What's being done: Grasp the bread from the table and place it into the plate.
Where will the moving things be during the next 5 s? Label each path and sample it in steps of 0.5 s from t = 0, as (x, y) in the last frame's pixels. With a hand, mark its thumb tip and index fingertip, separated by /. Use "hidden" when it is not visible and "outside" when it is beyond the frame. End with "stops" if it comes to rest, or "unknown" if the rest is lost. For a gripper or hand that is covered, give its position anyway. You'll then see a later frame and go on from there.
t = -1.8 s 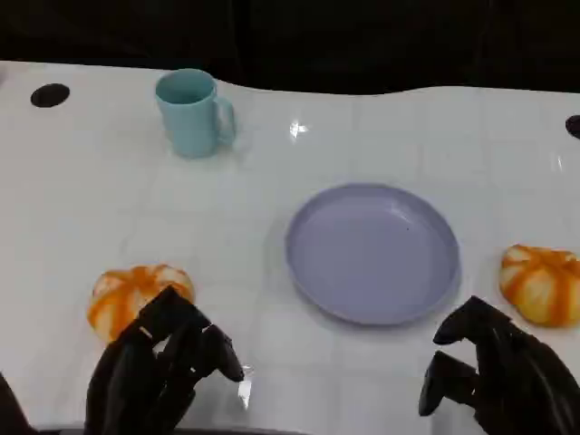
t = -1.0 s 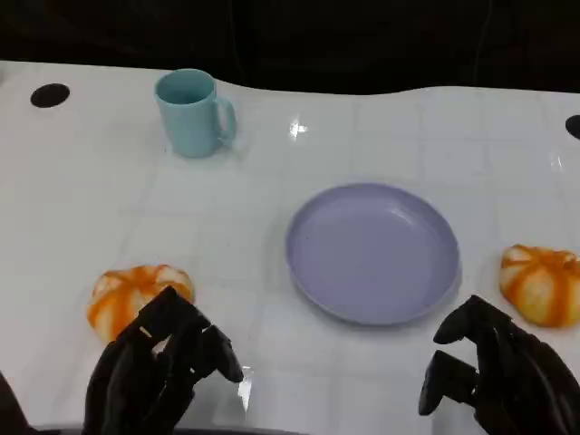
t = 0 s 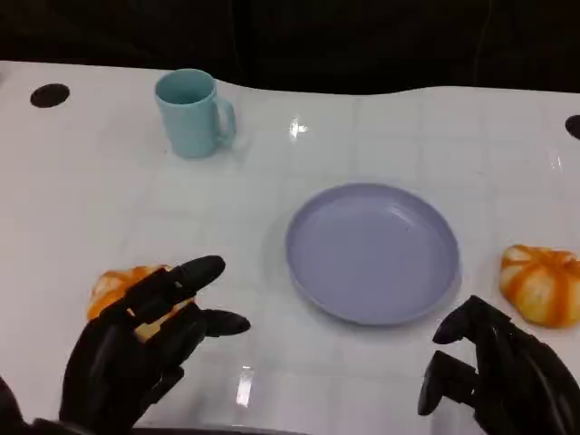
orange-striped bread bun: (140, 306) (140, 306) (140, 306) (140, 306) (140, 306) (140, 306) (140, 306) (140, 306) (140, 306) (144, 303) (149, 293)
left black robot hand: (247, 325)/(222, 263) (231, 338)/(219, 245) (216, 345)/(212, 236) (198, 338)/(199, 227) (179, 327)/(183, 221) (166, 322)/(169, 226) (157, 324)/(160, 242) (150, 325)/(158, 256) (159, 329)/(164, 270) (163, 325)/(168, 271) (169, 318)/(173, 266)

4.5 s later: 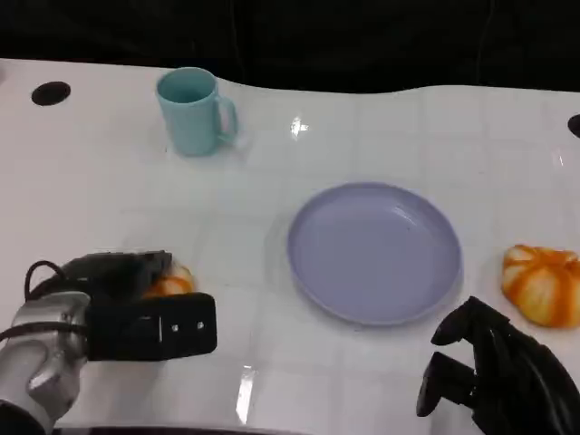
orange-striped bread bun: (144, 303) (149, 293) (154, 284) (159, 275) (200, 249) (241, 223) (285, 211) (327, 218) (350, 225) (360, 234) (359, 254)
left black robot hand: (163, 325)/(168, 271) (169, 318)/(173, 266) (175, 311)/(177, 262) (180, 304)/(182, 257) (220, 280)/(222, 232) (260, 256)/(262, 206) (301, 246)/(306, 196) (339, 255)/(351, 205) (358, 262)/(374, 211) (364, 272)/(383, 218) (373, 279)/(392, 203)
right black robot hand: (421, 414)/(434, 343) (422, 414)/(435, 342) (423, 414)/(435, 342) (423, 414)/(436, 342) (422, 415)/(435, 343) (421, 416)/(434, 344) (418, 418)/(431, 346) (413, 422)/(425, 349) (410, 424)/(423, 351) stops

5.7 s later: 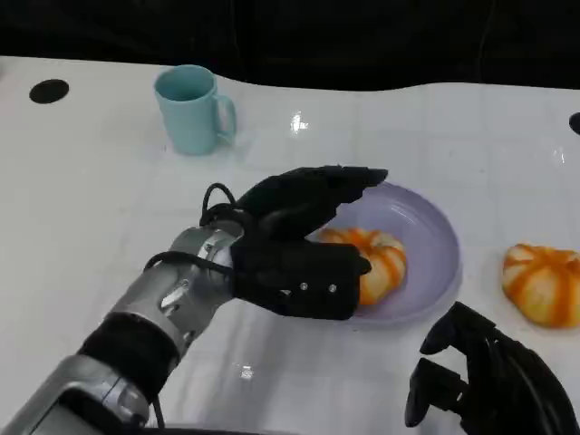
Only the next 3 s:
left black robot hand: (369, 266)/(386, 173) (343, 251)/(361, 170) (323, 251)/(333, 192) (312, 288)/(302, 236) (282, 330)/(263, 281) (252, 372)/(223, 326) (247, 407)/(219, 360)

